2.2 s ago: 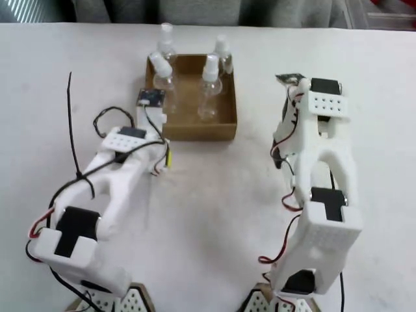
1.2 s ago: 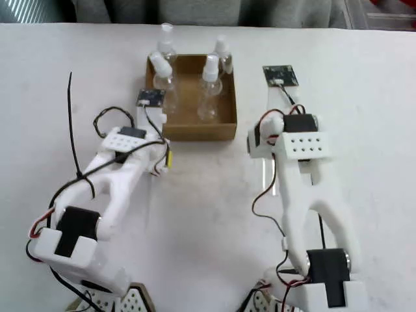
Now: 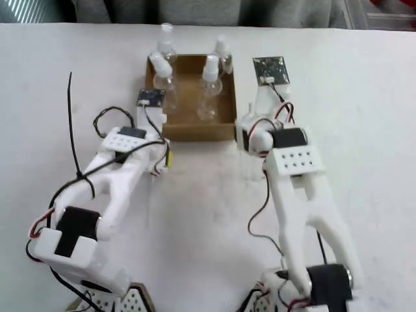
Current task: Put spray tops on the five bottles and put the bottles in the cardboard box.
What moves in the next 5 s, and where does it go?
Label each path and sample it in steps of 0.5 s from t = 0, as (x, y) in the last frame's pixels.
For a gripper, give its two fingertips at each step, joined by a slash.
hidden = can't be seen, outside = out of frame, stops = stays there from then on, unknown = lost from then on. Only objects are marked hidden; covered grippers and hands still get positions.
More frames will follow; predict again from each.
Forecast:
clear plastic bottle: (250, 140) (244, 142) (240, 140) (235, 139) (225, 146) (215, 153) (207, 160) (194, 170) stops
white spray top with tube: (150, 177) (149, 176) (148, 175) (148, 175) (144, 165) (129, 112) (120, 57) (142, 33) (180, 42) (190, 56) (187, 68)
left gripper: (146, 168)/(162, 170) (144, 167)/(160, 170) (143, 166)/(159, 169) (143, 166)/(159, 169) (140, 157)/(157, 160) (124, 110)/(144, 110) (112, 56)/(139, 55) (131, 28)/(162, 29) (170, 38)/(198, 41) (181, 51)/(207, 55) (179, 61)/(205, 66)
right gripper: (239, 135)/(265, 132) (230, 131)/(256, 127) (223, 124)/(251, 119) (217, 122)/(247, 117) (207, 130)/(237, 125) (196, 137)/(225, 133) (187, 147)/(216, 141) (173, 161)/(200, 150) stops

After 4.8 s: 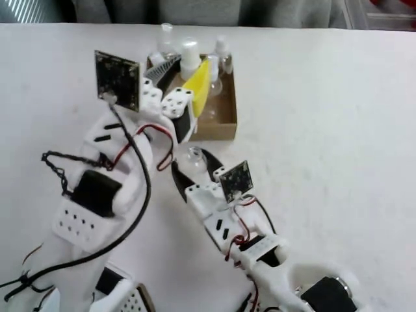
white spray top with tube: (190, 60) (191, 77) (198, 89) (198, 97) (197, 105) (195, 114) (189, 128) (194, 130) (194, 138) (196, 140) (198, 141)
left gripper: (181, 55)/(207, 59) (182, 72)/(208, 77) (189, 86)/(214, 92) (189, 94)/(213, 100) (189, 102)/(211, 108) (186, 112)/(209, 118) (181, 126)/(203, 131) (185, 128)/(208, 133) (185, 136)/(207, 144) (187, 137)/(211, 147) (190, 138)/(215, 150)

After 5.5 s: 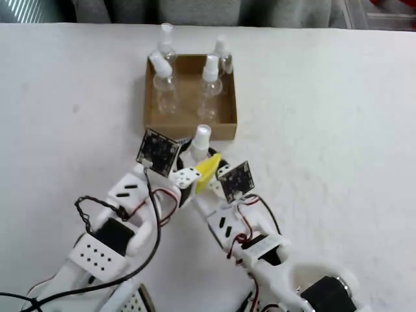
clear plastic bottle: (200, 171) (201, 171) (204, 168) (205, 161) (205, 138) (202, 104) (193, 93) (187, 94) (187, 102) stops
white spray top with tube: (201, 142) (202, 141) (206, 139) (210, 135) (217, 117) (213, 81) (199, 67) (188, 68) (187, 77) stops
left gripper: (192, 138)/(220, 153) (187, 137)/(219, 152) (146, 141)/(180, 152) (107, 160)/(141, 161) (113, 177)/(143, 177) (113, 176)/(139, 176) (111, 177)/(121, 176) stops
right gripper: (179, 156)/(209, 147) (180, 156)/(210, 147) (184, 154)/(214, 145) (185, 146)/(217, 139) (186, 121)/(223, 119) (183, 88)/(219, 86) (174, 77)/(209, 72) (168, 77)/(198, 72) (170, 86)/(196, 77) (169, 86)/(194, 76) (170, 90)/(193, 80)

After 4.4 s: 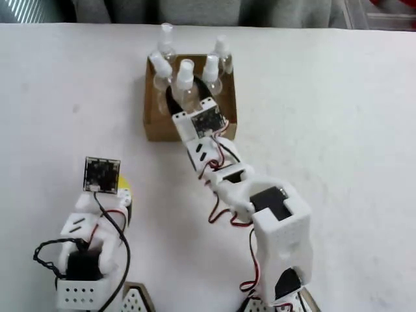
white spray top with tube: (185, 75) (184, 77) (184, 78) (185, 77) (186, 77) (187, 83) stops
right gripper: (169, 85)/(194, 75) (169, 89)/(193, 80) (169, 92)/(193, 83) (168, 94)/(192, 84) (170, 93)/(194, 83) (171, 98)/(196, 88) (168, 97)/(193, 88) (167, 99)/(195, 87) (166, 99)/(196, 85) (165, 96)/(195, 83) (163, 87)/(195, 74)

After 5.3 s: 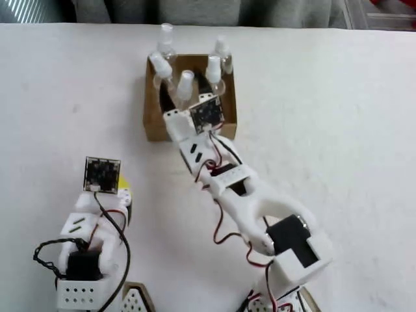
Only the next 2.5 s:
left gripper: (111, 176)/(121, 175) (111, 177)/(121, 175) (111, 177)/(121, 175) (111, 183)/(121, 182) (113, 199)/(122, 199) (115, 208)/(125, 209)
right gripper: (162, 81)/(196, 68) (176, 49)/(214, 34) (212, 85)/(220, 83) (244, 146)/(250, 144) (261, 193)/(267, 193) (264, 212)/(270, 212)

